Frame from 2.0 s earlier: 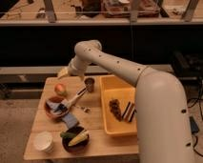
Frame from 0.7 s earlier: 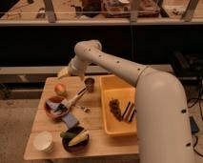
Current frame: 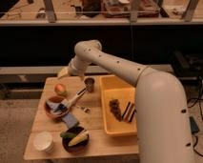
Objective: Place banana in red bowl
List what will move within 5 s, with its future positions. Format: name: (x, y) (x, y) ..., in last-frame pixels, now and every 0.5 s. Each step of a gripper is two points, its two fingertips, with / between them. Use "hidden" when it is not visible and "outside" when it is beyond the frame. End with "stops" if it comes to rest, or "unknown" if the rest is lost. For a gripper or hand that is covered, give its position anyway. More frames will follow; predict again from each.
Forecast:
robot's right gripper: (79, 79)/(59, 78) (79, 79)/(59, 78) (78, 82)/(57, 81) (80, 99)/(56, 97) (87, 115)/(62, 114) (91, 110)/(68, 112) (94, 108)/(72, 113) (90, 108)/(72, 120) (88, 108)/(71, 122) (84, 109)/(71, 128) (80, 110)/(73, 134)

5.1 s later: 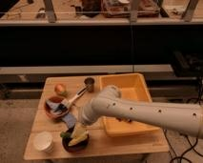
yellow corn-like toy banana: (79, 138) (79, 138) (79, 138) (79, 138) (79, 138) (79, 138) (79, 138) (78, 139) (79, 138) (79, 138) (80, 132)
robot's right gripper: (79, 110)/(74, 135) (77, 112)/(76, 137) (76, 120)/(78, 147) (73, 126)/(75, 148) (73, 131)/(75, 149) (75, 131)/(77, 149) (77, 131)/(80, 149) (76, 130)/(78, 147) (75, 133)/(77, 143) (76, 137)/(77, 140) (79, 130)/(79, 132)

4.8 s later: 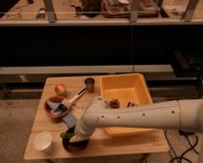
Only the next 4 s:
yellow corn-like toy banana: (79, 137) (81, 125) (80, 107) (64, 100) (54, 97) (54, 102) (54, 105) (54, 108) (55, 111)
robot's right gripper: (78, 134)/(78, 136) (81, 122)/(81, 124) (79, 105)/(79, 108) (63, 93)/(63, 95) (51, 92)/(51, 95) (53, 99)/(53, 102) (52, 99)/(49, 109) (53, 97)/(48, 116) (54, 97)/(48, 115)

